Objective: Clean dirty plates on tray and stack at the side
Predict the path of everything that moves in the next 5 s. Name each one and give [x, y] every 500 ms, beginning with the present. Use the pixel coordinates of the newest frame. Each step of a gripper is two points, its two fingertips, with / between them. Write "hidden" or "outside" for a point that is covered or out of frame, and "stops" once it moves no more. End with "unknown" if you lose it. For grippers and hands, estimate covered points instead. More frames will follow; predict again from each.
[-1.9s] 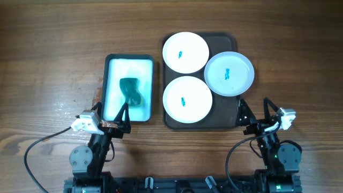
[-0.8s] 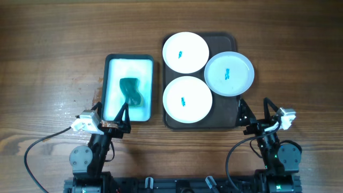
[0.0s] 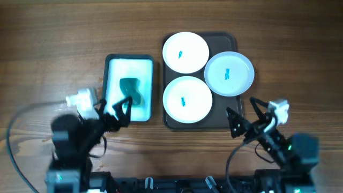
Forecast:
green sponge: [131, 92] [131, 95] [131, 98] [132, 99] [131, 98] [131, 95] [141, 87] [178, 93] [181, 96] [189, 105] [182, 99]
robot's left gripper: [106, 98]/[129, 97] [114, 106]/[133, 98] [125, 104]/[136, 100] [128, 90]/[128, 90] [128, 97]/[133, 96] [126, 79]/[126, 79] [138, 83]/[138, 83] [182, 91]/[182, 91] [180, 92]/[180, 92] [192, 103]/[192, 103] [192, 92]/[192, 92]
robot's right gripper: [228, 108]/[251, 97] [212, 104]/[229, 104] [211, 104]/[225, 105] [212, 104]/[226, 105] [221, 109]/[238, 111] [209, 104]/[217, 104] [211, 102]/[216, 103] [214, 104]/[214, 104] [213, 106]/[214, 106] stops

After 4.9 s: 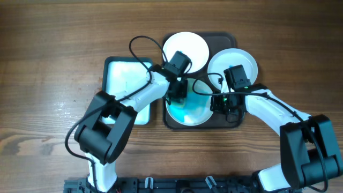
green sponge: [179, 97] [195, 106] [180, 98] [146, 93] [131, 97] [130, 101] stops
white plate: [190, 102] [189, 105] [190, 101] [189, 104] [193, 102] [159, 86] [135, 74] [135, 68] [135, 63] [136, 78] [237, 60]
robot's left gripper: [180, 92]/[180, 92] [200, 109]/[200, 109] [183, 94]/[183, 94] [169, 82]/[169, 82] [124, 100]/[138, 95] [80, 84]/[104, 69] stops
robot's right gripper: [213, 108]/[213, 108] [212, 109]/[213, 109] [212, 109]/[212, 109] [212, 109]/[212, 109] [215, 111]/[215, 111] [199, 74]/[199, 74] [148, 62]/[148, 62] [146, 53]/[146, 53] [146, 53]/[146, 53] [146, 58]/[147, 58] [263, 57]/[263, 57]

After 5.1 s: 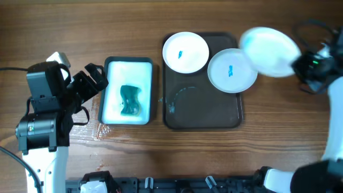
green sponge: [130, 101] [130, 101] [130, 101] [130, 101] [129, 100] [127, 98] [126, 95] [126, 94] [177, 104] [187, 103] [187, 103]
white plate: [270, 52] [275, 96] stops
pale blue plate: [233, 71] [233, 71] [232, 70] [218, 83] [198, 103] [198, 103] [198, 103] [197, 103] stops
robot's left gripper: [79, 85]/[102, 69] [79, 85]/[102, 69] [79, 85]/[102, 69] [79, 85]/[102, 69] [117, 103]/[133, 96] [123, 104]/[136, 99] [127, 98]/[128, 98] [123, 81]/[123, 81] [194, 83]/[194, 83] [183, 92]/[183, 92] [209, 102]/[209, 102]
robot's right gripper: [296, 70]/[296, 70] [283, 108]/[288, 113] [253, 71]/[257, 72] [233, 95]/[233, 95] [220, 91]/[229, 92] [223, 98]/[231, 98] [233, 99]/[240, 101] [215, 103]/[221, 103] [219, 104]/[219, 104] stops

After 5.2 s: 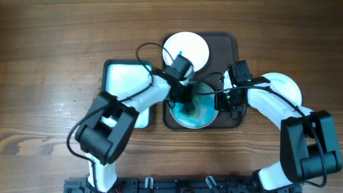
green sponge: [188, 104] [192, 106] [176, 104] [142, 98] [120, 94] stops
pale blue plate: [194, 105] [195, 104] [188, 100] [176, 93] [158, 85] [127, 75] [129, 72] [129, 72] [135, 71] [183, 72] [256, 93]
robot's left gripper: [192, 99]/[192, 99] [205, 100]/[205, 100] [167, 75]/[167, 75] [116, 88]/[136, 83] [70, 83]/[96, 71] stops
robot's right gripper: [217, 107]/[217, 107] [218, 107]/[218, 107] [218, 107]/[218, 107] [222, 111]/[222, 111] [159, 72]/[159, 72] [142, 66]/[142, 66] [143, 66]/[143, 65] [143, 66]/[143, 65] [143, 66]/[143, 65] [230, 56]/[230, 56] [293, 103]/[300, 112]

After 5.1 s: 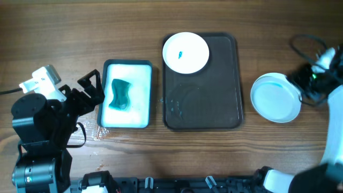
green sponge: [120, 94] [120, 94] [120, 94] [120, 95] [119, 96] [116, 89] [128, 85] [165, 93] [181, 96] [145, 94] [117, 106]
white plate: [185, 53] [189, 59] [194, 69] [199, 98] [198, 99] [198, 99] [198, 99] [198, 99] [196, 101] [194, 101] [172, 92]
robot's left gripper: [70, 84]/[96, 72] [70, 84]/[96, 72] [70, 84]/[96, 72] [94, 114]/[116, 98] [117, 98]/[123, 96] [120, 98]/[120, 98] [122, 80]/[122, 80] [186, 83]/[186, 83] [174, 96]/[174, 96] [126, 83]/[126, 83] [85, 95]/[103, 75]
robot's right gripper: [284, 73]/[293, 80] [200, 50]/[212, 47] [221, 65]/[221, 65] [219, 100]/[227, 102] [218, 103]/[227, 105] [219, 105]/[228, 107] [218, 102]/[228, 103] [221, 101]/[221, 101] [217, 103]/[217, 103] [218, 106]/[219, 106] [187, 74]/[188, 74]

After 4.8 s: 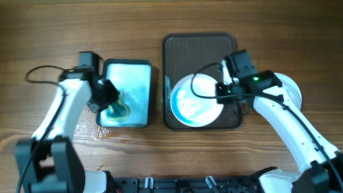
white plate: [197, 100] [135, 80] [133, 71] [136, 72] [163, 64] [202, 70] [249, 86] [277, 95] stops
robot's left gripper: [111, 105]/[117, 100] [80, 95]/[98, 74] [80, 95]/[98, 74] [80, 95]/[98, 74] [80, 95]/[98, 74] [80, 95]/[98, 74] [80, 95]/[98, 75] [80, 95]/[98, 74] [80, 95]/[98, 74] [80, 94]/[100, 75] [111, 100]/[136, 107]
robot's right gripper: [221, 94]/[222, 94] [155, 66]/[155, 66] [146, 64]/[146, 64] [146, 64]/[146, 64] [155, 76]/[156, 76] [301, 91]/[301, 91] [246, 92]/[258, 91] [238, 113]/[269, 95] [226, 110]/[253, 97] stops

